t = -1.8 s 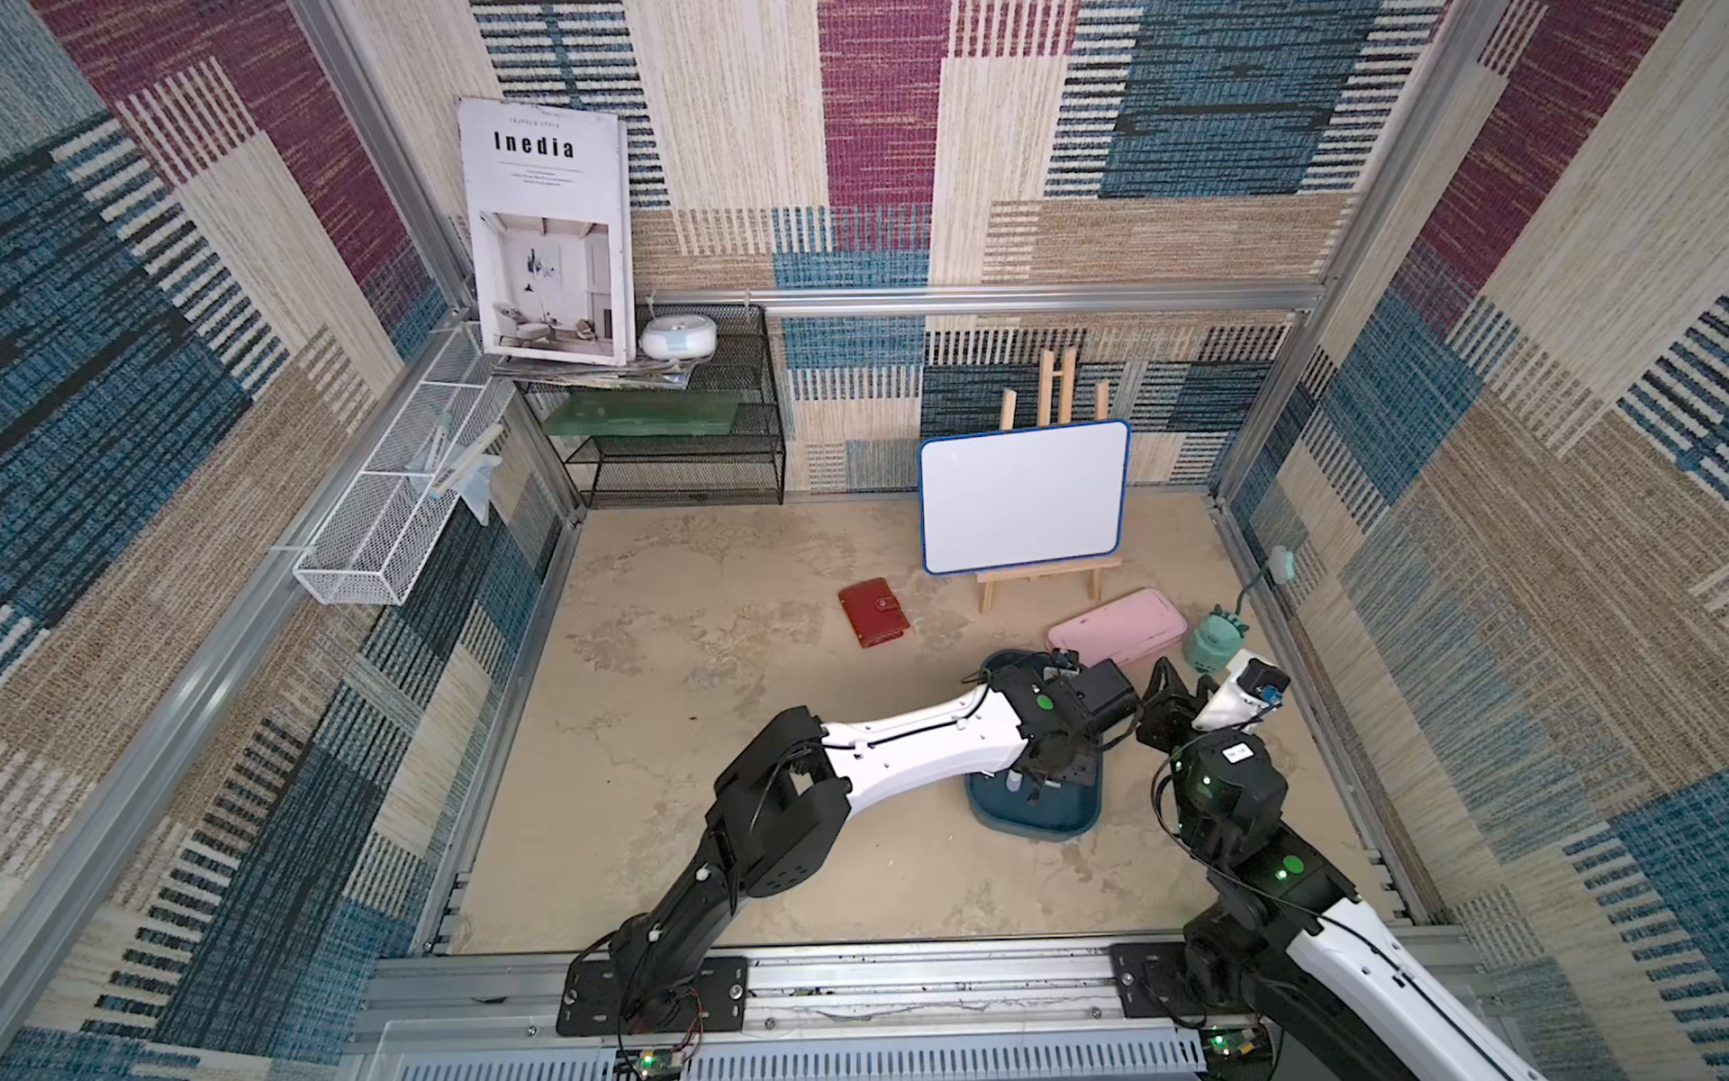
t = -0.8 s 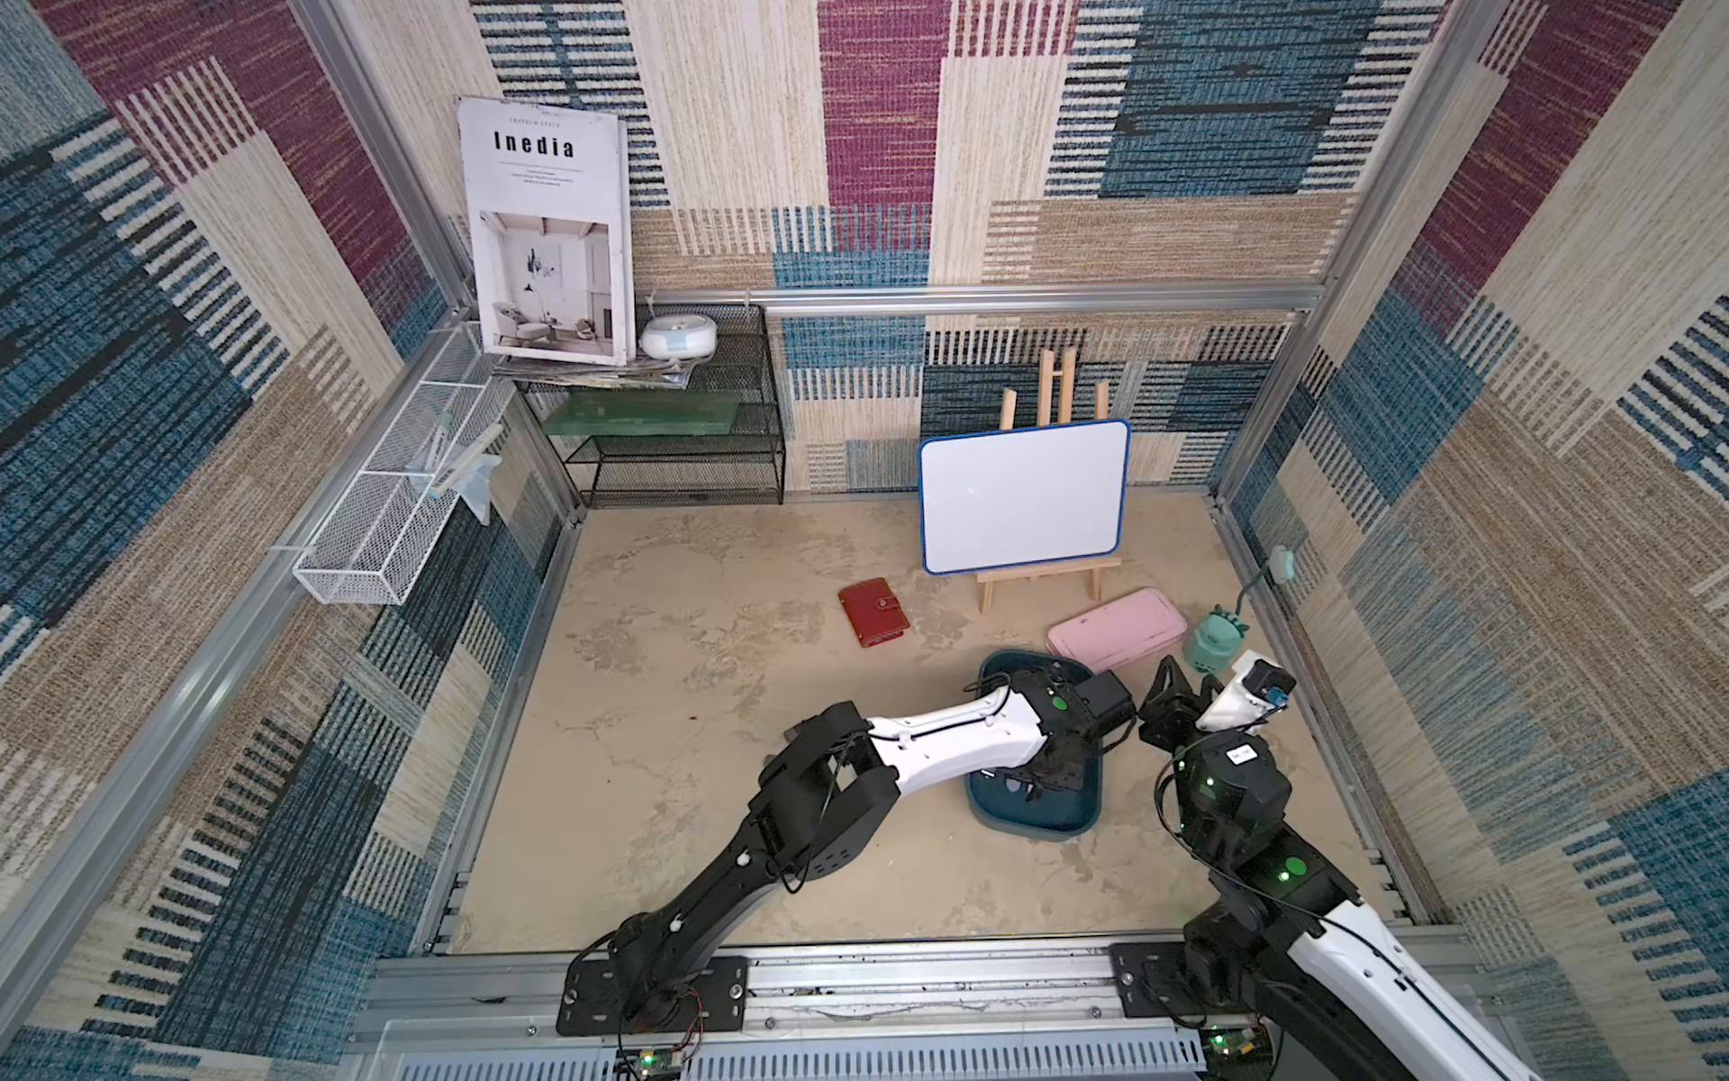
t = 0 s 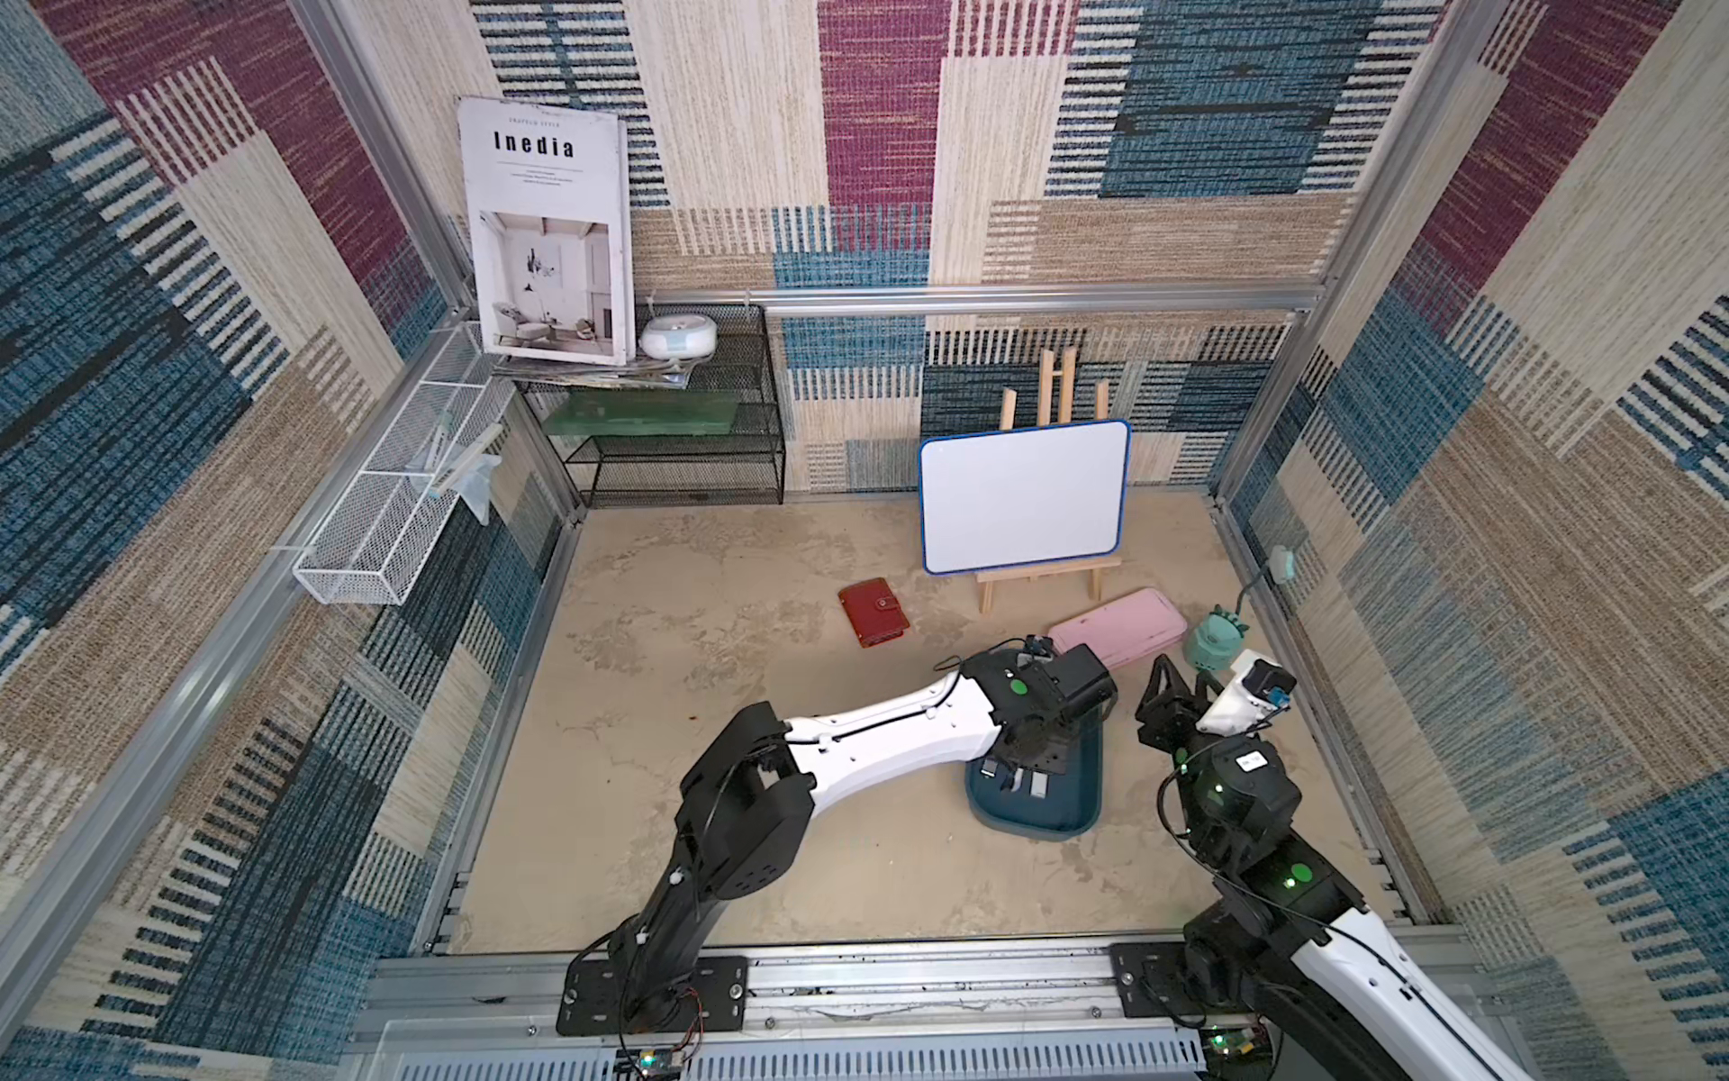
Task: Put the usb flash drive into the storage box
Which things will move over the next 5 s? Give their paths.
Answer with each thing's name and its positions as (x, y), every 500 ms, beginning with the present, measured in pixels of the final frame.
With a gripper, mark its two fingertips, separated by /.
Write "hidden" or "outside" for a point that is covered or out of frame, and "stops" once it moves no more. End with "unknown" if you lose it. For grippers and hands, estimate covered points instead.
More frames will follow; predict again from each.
robot's left gripper: (1016, 743)/(1043, 749) (794, 706)/(833, 703) (673, 736)/(725, 732) stops
robot's right gripper: (1160, 658)/(1200, 674) (1029, 637)/(1056, 631) (840, 718)/(859, 681) (811, 739)/(810, 695) (800, 743)/(795, 710) (798, 745)/(795, 727) (806, 742)/(806, 729) (808, 719)/(811, 706) (889, 680)/(898, 670) (1033, 710)/(1047, 707) (1062, 723)/(1076, 721)

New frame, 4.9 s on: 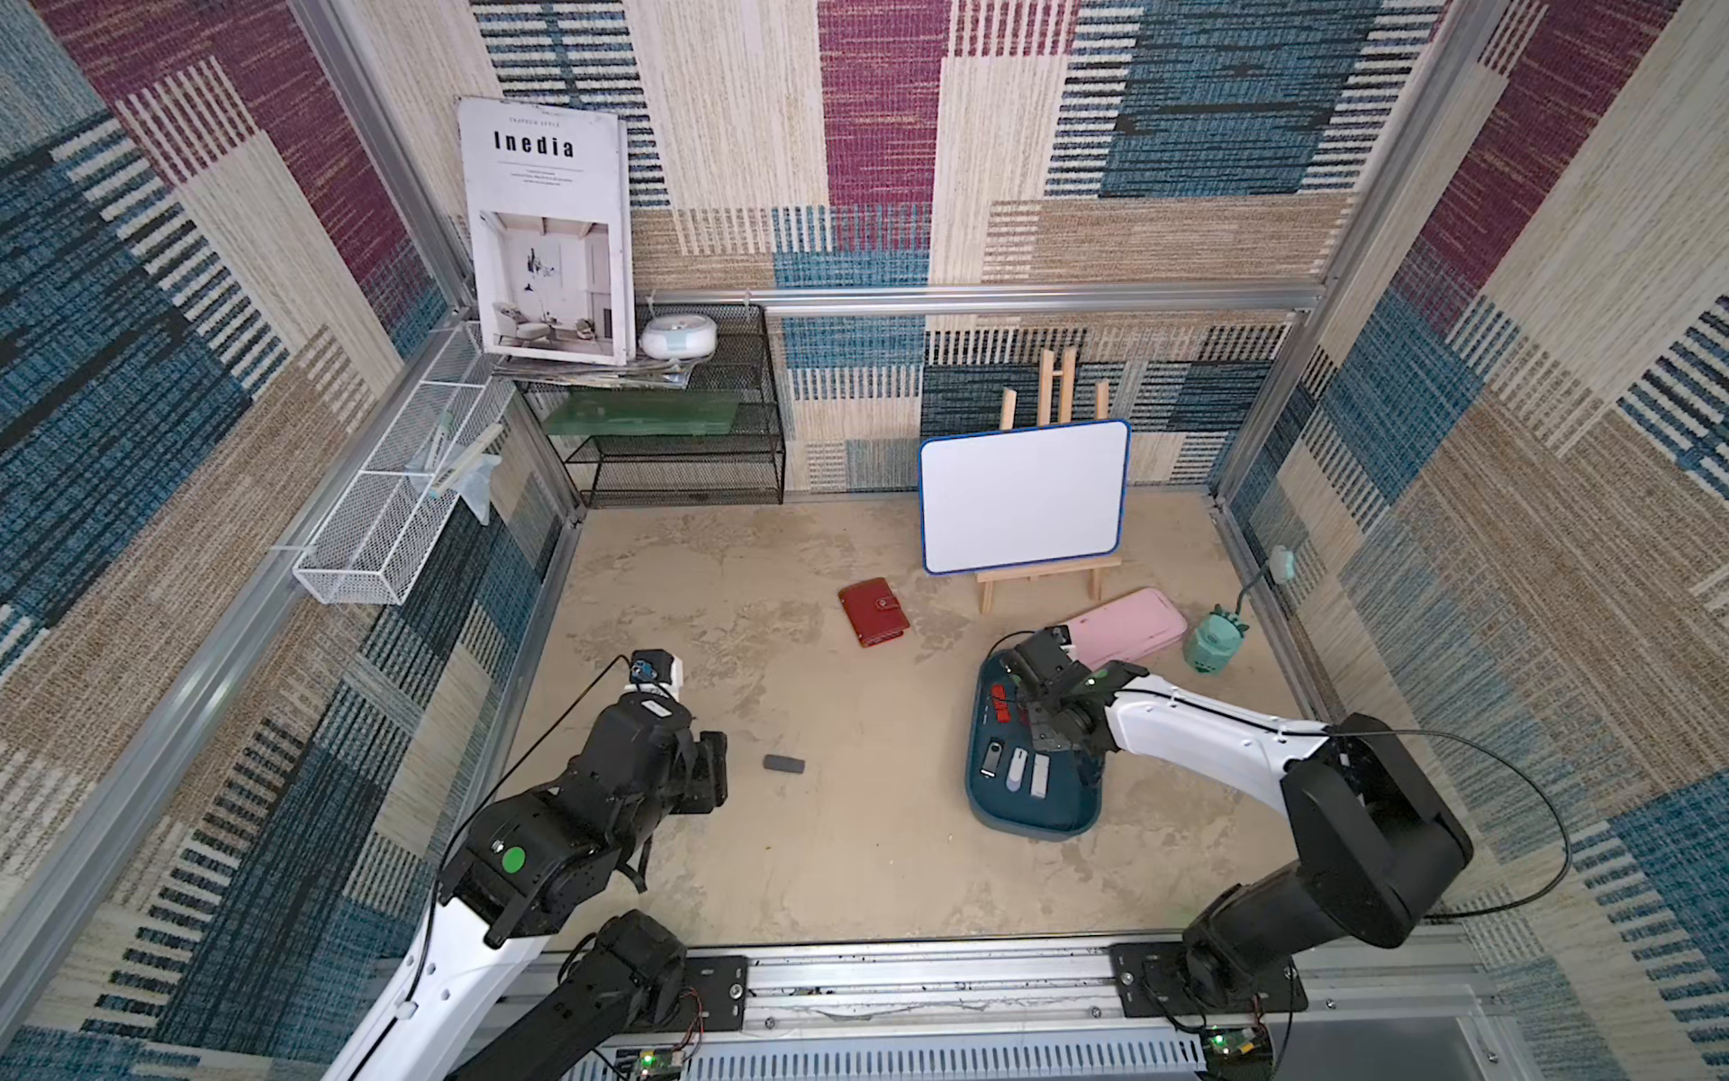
robot's left gripper: (667, 743)/(724, 741) (667, 743)/(725, 741) (668, 743)/(726, 741) (675, 743)/(732, 742) (730, 813)/(777, 800) (782, 793)/(821, 779) (778, 772)/(817, 761) (783, 759)/(814, 752) (784, 757)/(798, 755) (787, 763)/(800, 761) (914, 757)/(929, 758)
robot's right gripper: (1061, 721)/(1075, 720) (1064, 725)/(1078, 724) (1055, 720)/(1081, 718) (1047, 669)/(1078, 667) (1045, 655)/(1089, 650) (1047, 653)/(1091, 647) (1043, 654)/(1087, 648) (1040, 656)/(1084, 649) (1041, 655)/(1084, 648) (1043, 653)/(1087, 647) (1114, 656)/(1160, 664)

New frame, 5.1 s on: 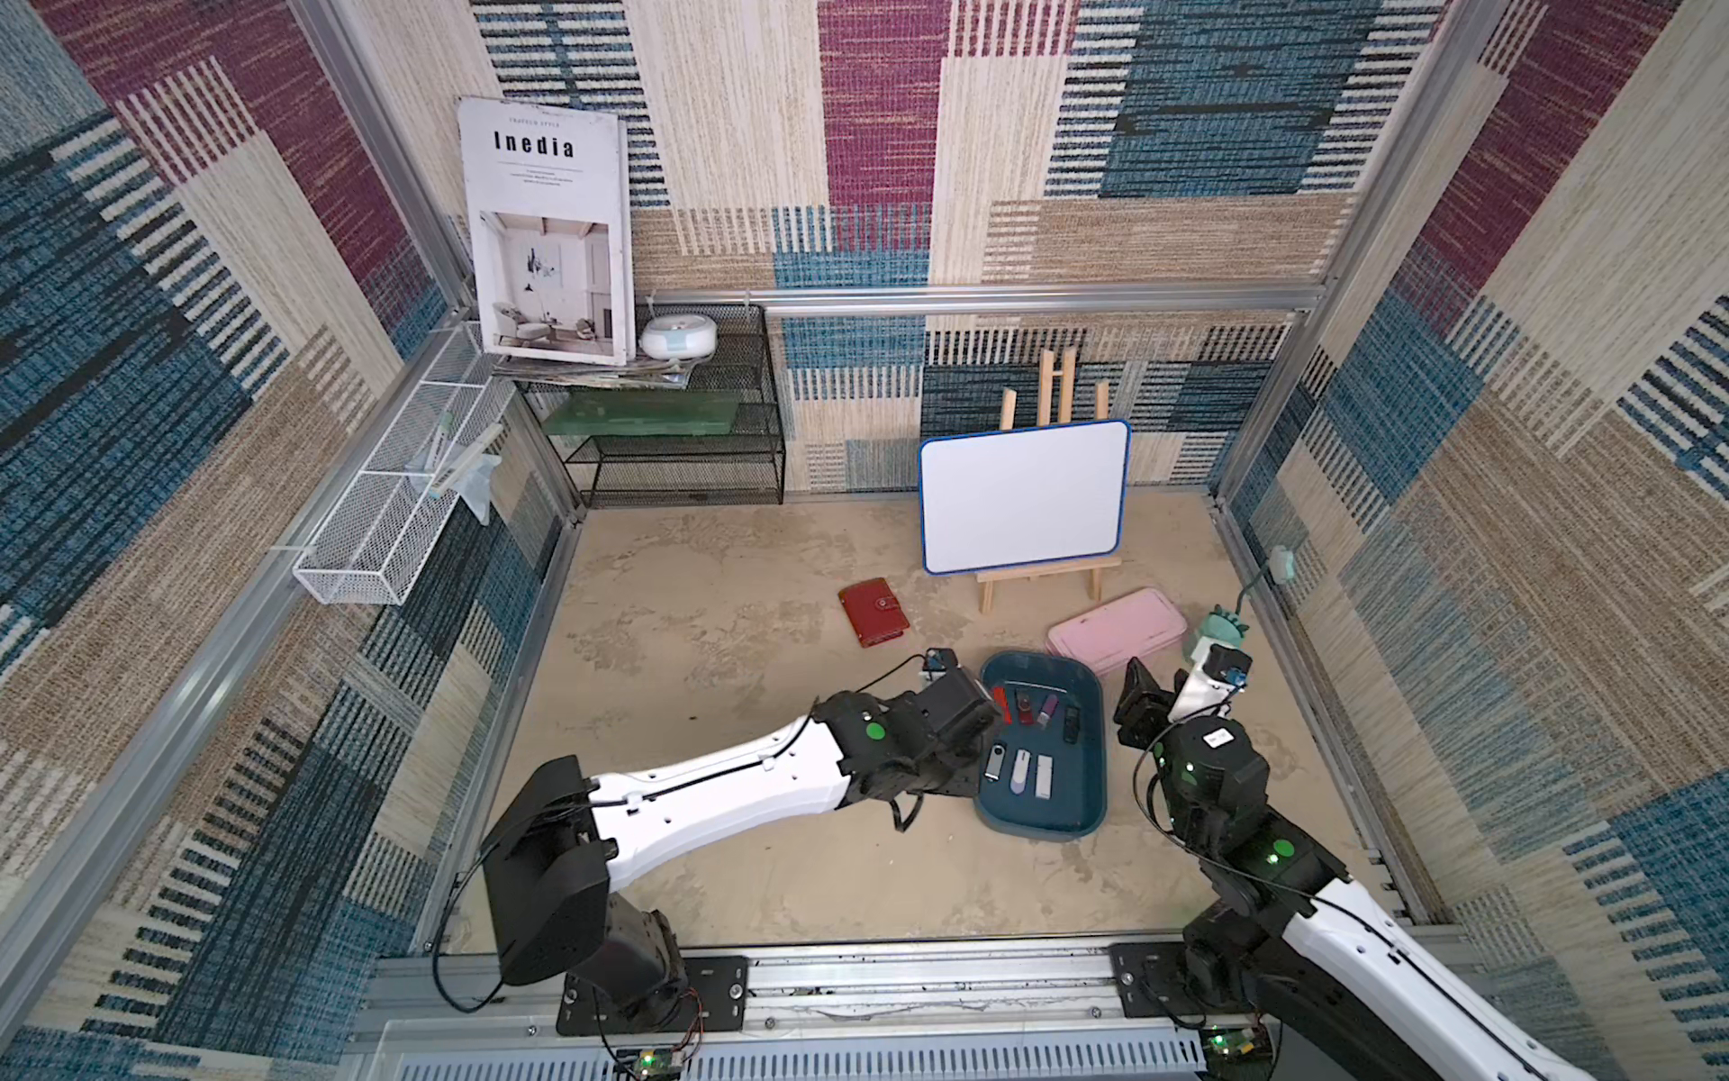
robot's left gripper: (954, 762)/(969, 764) (1057, 761)/(1072, 762) (1069, 778)/(1084, 780) (1067, 784)/(1082, 785) (1066, 782)/(1087, 785) (1025, 756)/(1049, 759) (754, 695)/(806, 684) (633, 718)/(691, 705) (652, 674)/(697, 667) (665, 668)/(708, 666) (654, 648)/(720, 645)
robot's right gripper: (1134, 661)/(1178, 673) (1178, 678)/(1215, 698) (1181, 678)/(1217, 699) (1182, 677)/(1218, 699) (1179, 677)/(1214, 698) (1177, 664)/(1215, 684) (1081, 632)/(1139, 632) (1091, 642)/(1151, 641) (1131, 651)/(1188, 658) (1147, 636)/(1202, 642) (1134, 629)/(1203, 634)

